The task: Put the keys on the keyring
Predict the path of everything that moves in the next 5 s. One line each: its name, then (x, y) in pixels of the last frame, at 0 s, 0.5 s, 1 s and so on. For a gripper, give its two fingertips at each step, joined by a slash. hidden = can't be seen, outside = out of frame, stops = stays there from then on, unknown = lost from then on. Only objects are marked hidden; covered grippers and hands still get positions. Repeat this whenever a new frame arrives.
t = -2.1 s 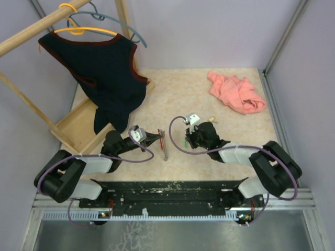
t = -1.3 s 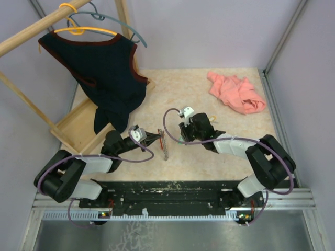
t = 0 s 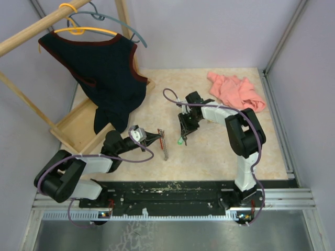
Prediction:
key with green tag: (182, 140) (182, 141) (182, 137) (181, 132) (176, 136) (171, 139) (169, 140) (169, 141) stops
robot's left gripper: (161, 136)/(161, 136) (161, 136)/(161, 136) (161, 136)/(161, 136) (161, 137)/(161, 137) (162, 139)/(162, 139) (164, 140)/(164, 140) stops
robot's right gripper: (181, 136)/(184, 135) (182, 136)/(183, 136) (182, 135)/(182, 135) (180, 128)/(180, 128) (175, 133)/(175, 132) (170, 136)/(170, 136) (169, 138)/(169, 138) stops

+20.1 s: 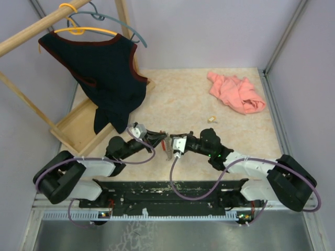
robot's right gripper: (170, 135)/(170, 135) (173, 135)/(173, 135) (173, 134)/(173, 133) (173, 133)/(173, 133) (175, 135)/(175, 135) (174, 137)/(174, 136) (176, 136)/(176, 136) (177, 134)/(180, 129) (174, 142)/(175, 136) (173, 144)/(173, 138) (172, 141)/(172, 138)

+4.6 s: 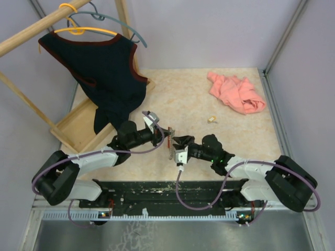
metal keyring holder with red handle: (171, 143) (171, 143) (168, 143) (169, 140) (168, 140) (168, 140) (167, 141) (166, 138) (168, 135) (168, 136) (165, 144)
robot's right gripper: (172, 144)/(172, 138) (172, 141)/(172, 138) (172, 142)/(172, 138) (171, 139)/(171, 139) (171, 142)/(171, 141) (171, 140)/(171, 138) (170, 141)/(170, 139) (169, 140)/(170, 137) (171, 136)/(172, 135) (171, 136)/(171, 135) (168, 138)/(168, 138)

